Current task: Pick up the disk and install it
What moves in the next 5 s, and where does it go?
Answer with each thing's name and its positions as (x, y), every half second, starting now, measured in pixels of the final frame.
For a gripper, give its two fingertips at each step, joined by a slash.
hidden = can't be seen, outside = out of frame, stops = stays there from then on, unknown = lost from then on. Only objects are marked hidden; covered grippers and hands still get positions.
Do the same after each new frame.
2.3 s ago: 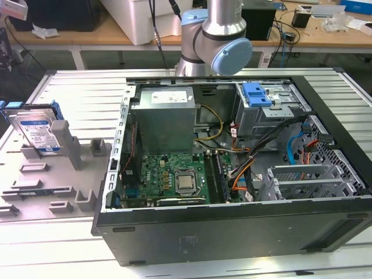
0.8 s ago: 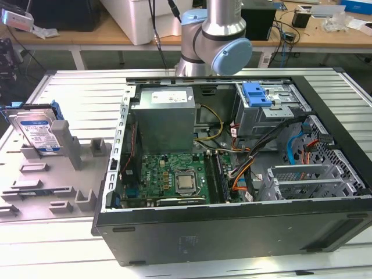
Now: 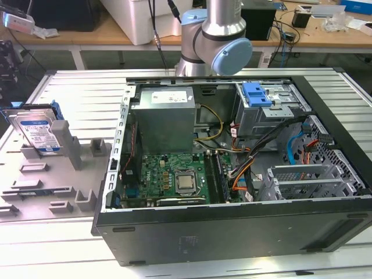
gripper: (15, 99)/(6, 110) (16, 99)/(7, 111) (16, 100)/(7, 112) (16, 100)/(7, 112) (16, 100)/(8, 112) (17, 101)/(8, 113) (18, 102)/(9, 114) (18, 103)/(10, 115) (19, 104)/(11, 116) (20, 106)/(12, 118) (21, 108)/(13, 120)

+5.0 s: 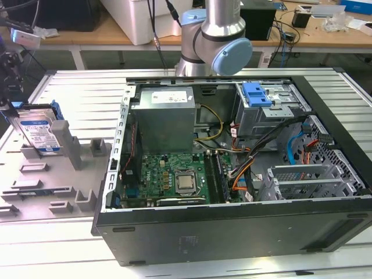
gripper: (21, 108)/(13, 120) (22, 109)/(14, 121) (23, 110)/(15, 122) (24, 111)/(16, 123) (24, 112)/(16, 124) (25, 114)/(17, 126) stops

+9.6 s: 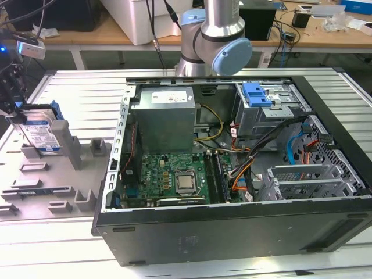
hard disk in blue caddy: (37, 130) (37, 130) (37, 130) (37, 129) (37, 128) (36, 127) (36, 127) (35, 125) (34, 124) (34, 123) (33, 121)
gripper: (25, 118)/(20, 126) (25, 118)/(20, 126) (25, 118)/(20, 126) (25, 117)/(19, 125) (24, 116)/(19, 124) (23, 116)/(18, 124) (23, 115)/(17, 123) (22, 114)/(17, 122) (21, 113)/(15, 120) (20, 111)/(14, 119) (18, 109)/(13, 117)

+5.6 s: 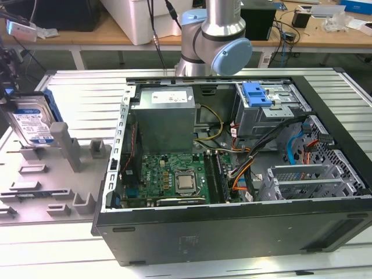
hard disk in blue caddy: (31, 119) (30, 117) (29, 115) (28, 113) (26, 111) (25, 108) (24, 105) (22, 102) (20, 99) (19, 96) (17, 94)
gripper: (17, 106)/(11, 114) (15, 105)/(9, 112) (14, 102)/(7, 110) (11, 99)/(5, 107) (10, 97)/(3, 104) (8, 93)/(1, 101) (5, 90)/outside (3, 87)/outside (0, 83)/outside outside outside

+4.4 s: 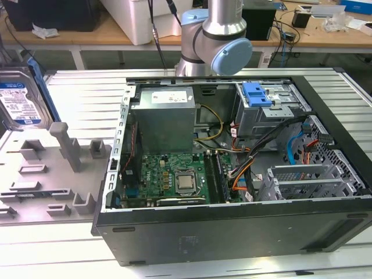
hard disk in blue caddy: (19, 97) (18, 94) (16, 90) (14, 85) (12, 79) (9, 71) (4, 61) (5, 55) (14, 53) (21, 53) (28, 53)
gripper: outside outside outside outside outside outside outside outside outside outside (1, 33)/outside

